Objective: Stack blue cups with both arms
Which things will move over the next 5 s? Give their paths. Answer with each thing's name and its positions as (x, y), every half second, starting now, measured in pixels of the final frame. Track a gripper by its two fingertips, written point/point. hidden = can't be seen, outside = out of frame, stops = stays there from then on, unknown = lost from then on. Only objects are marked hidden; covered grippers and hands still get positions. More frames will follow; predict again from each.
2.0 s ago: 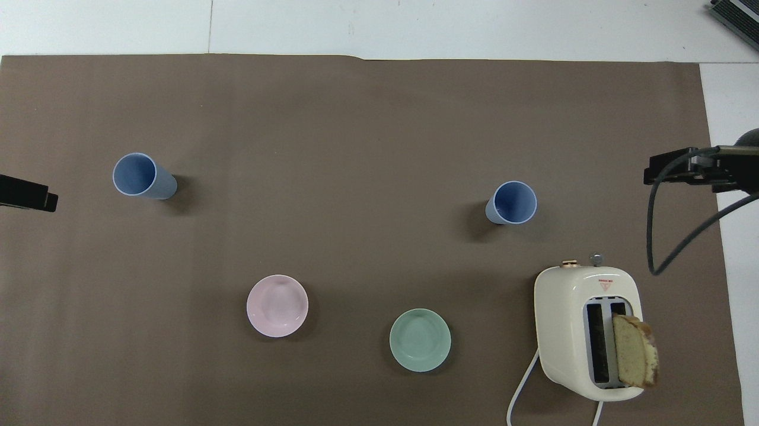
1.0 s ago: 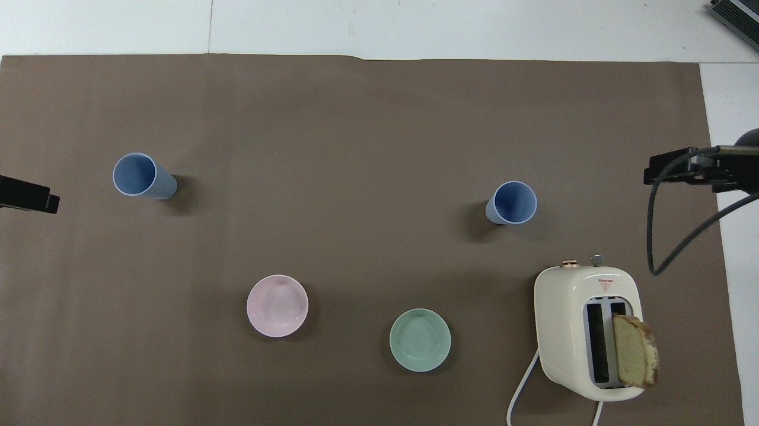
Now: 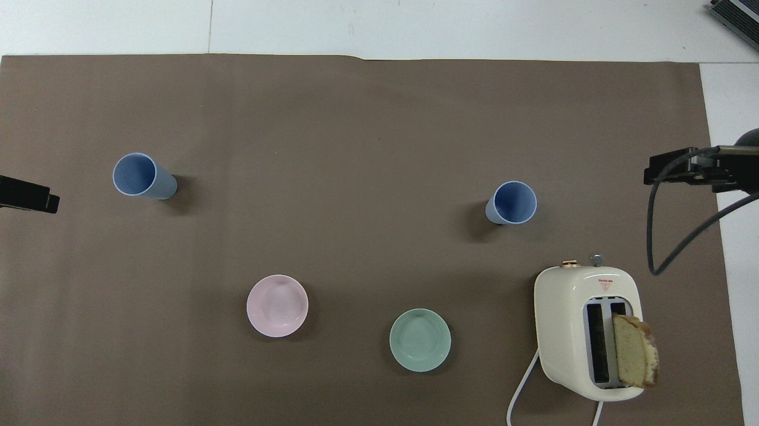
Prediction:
blue cup: (144, 176) (144, 176) (144, 176) (144, 176) (144, 176) (144, 176) (144, 176) (144, 176) (144, 176) (146, 174) (193, 165)
robot's left gripper: (49, 203)/outside (46, 193)/outside (40, 190)/outside (41, 183)/outside (65, 175)/(3, 169) (96, 179)/(42, 174) (120, 177)/(73, 173) (136, 175)/(92, 173) (135, 176)/(108, 175) (126, 174)/(124, 174) (175, 164)/(173, 164)

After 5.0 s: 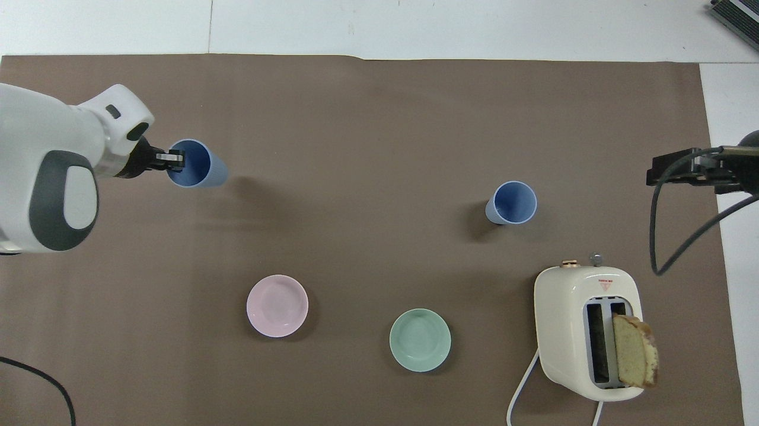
blue cup: (196, 164) (289, 178) (331, 206) (344, 215) stops
blue cup: (511, 204) (511, 204) (511, 204) (511, 204) (511, 204) (511, 204) (511, 204) (511, 204) (510, 203) (512, 192) (463, 176)
robot's left gripper: (183, 165)/(181, 165) (272, 180)/(270, 180) (325, 212)/(323, 212) (335, 212)/(312, 213) (288, 193)/(239, 193) (160, 172)/(100, 165) (84, 183)/(15, 178) (72, 188)/(3, 181) (67, 190)/outside (54, 190)/outside (59, 190)/outside
robot's right gripper: (716, 185)/(651, 178) (716, 185)/(652, 178) (720, 185)/(655, 178) (720, 186)/(655, 178) (713, 190)/(650, 182) (644, 178)/(590, 174) (579, 185)/(532, 184) (558, 198)/(515, 198) (529, 203)/(515, 203) (531, 193)/(529, 193) (483, 178)/(481, 178)

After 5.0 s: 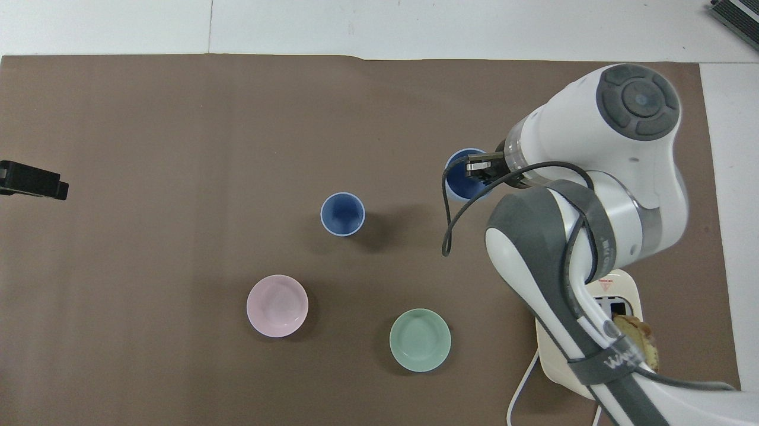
blue cup: (468, 176) (400, 172) (349, 199) (337, 208) stops
robot's right gripper: (488, 178)/(486, 178) (425, 176)/(423, 176) (371, 201)/(368, 201) (362, 212)/(360, 212) (363, 211)/(361, 211) (368, 213)/(353, 213) (396, 205)/(348, 205) (508, 183)/(450, 176) (654, 170)/(586, 157) (708, 167)/(641, 153) (701, 165)/(634, 161)

